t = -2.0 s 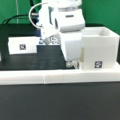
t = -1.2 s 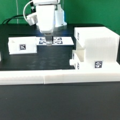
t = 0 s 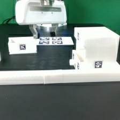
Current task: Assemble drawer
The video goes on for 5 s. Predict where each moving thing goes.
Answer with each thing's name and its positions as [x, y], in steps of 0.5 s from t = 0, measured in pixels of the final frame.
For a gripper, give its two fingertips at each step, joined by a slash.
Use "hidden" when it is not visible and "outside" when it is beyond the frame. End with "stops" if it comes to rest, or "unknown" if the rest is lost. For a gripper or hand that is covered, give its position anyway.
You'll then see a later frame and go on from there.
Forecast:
white drawer with knob: [23, 45] [23, 45] [23, 45] [23, 45] [23, 45] [23, 45] [23, 45] [23, 45] [28, 44] [32, 42] [39, 40]
gripper: [38, 38]/[51, 37] [35, 38]/[51, 37] [31, 35]/[47, 34] [30, 36]/[46, 34] [29, 37]/[45, 35] [29, 39]/[45, 37] [29, 44]/[44, 42] [28, 46]/[44, 45] [34, 46]/[38, 45] [36, 45]/[37, 45] [49, 40]/[50, 39]

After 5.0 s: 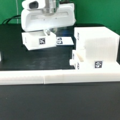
white drawer with knob: [39, 40] [42, 40] [43, 42] [46, 43] [46, 44] [51, 48] [50, 49] [57, 50] [60, 50] [63, 50] [66, 50]
gripper: [49, 40]/[50, 39] [50, 41]/[51, 41] [48, 41]/[49, 41] [44, 41]/[45, 41] [43, 42]/[44, 42] [46, 46]/[46, 46] [46, 46]/[46, 46] [49, 47]/[49, 47] [52, 47]/[52, 47] [53, 47]/[53, 47] [56, 47]/[55, 47]

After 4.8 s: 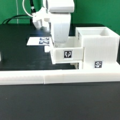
white drawer with knob: [66, 50] [66, 50] [67, 50] [67, 50] [68, 50] [68, 50] [69, 50] [70, 50] [71, 50] [72, 50] [72, 50]
gripper: [55, 47]/[55, 47] [55, 48]/[55, 47] [56, 48]/[56, 48] [57, 48]/[56, 48] [59, 48]/[59, 48] [59, 48]/[59, 48] [62, 48]/[61, 48] [61, 49]/[61, 48] [60, 49]/[60, 48] [61, 49]/[61, 48] [62, 48]/[61, 46]

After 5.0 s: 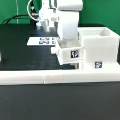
white drawer with knob: [72, 50] [72, 50] [72, 50] [72, 50] [72, 50] [73, 50] [74, 50] [75, 50] [76, 49] [77, 49] [77, 49]
gripper: [62, 48]/[61, 46] [59, 40]/[55, 34] [45, 37]/[41, 31] [39, 46]/[36, 38] [46, 49]/[44, 40] [55, 50]/[54, 41] [54, 51]/[53, 41] [51, 46]/[49, 37] [51, 46]/[49, 36] [58, 44]/[56, 35] [58, 45]/[58, 36]

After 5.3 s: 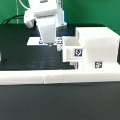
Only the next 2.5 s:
white drawer with knob: [77, 49] [77, 49] [83, 49] [89, 49] [89, 49] [91, 49]
gripper: [49, 46]/[48, 37] [48, 47]/[46, 38] [54, 47]/[51, 38] [70, 49]/[68, 39] [70, 49]/[68, 39] [68, 48]/[69, 38]

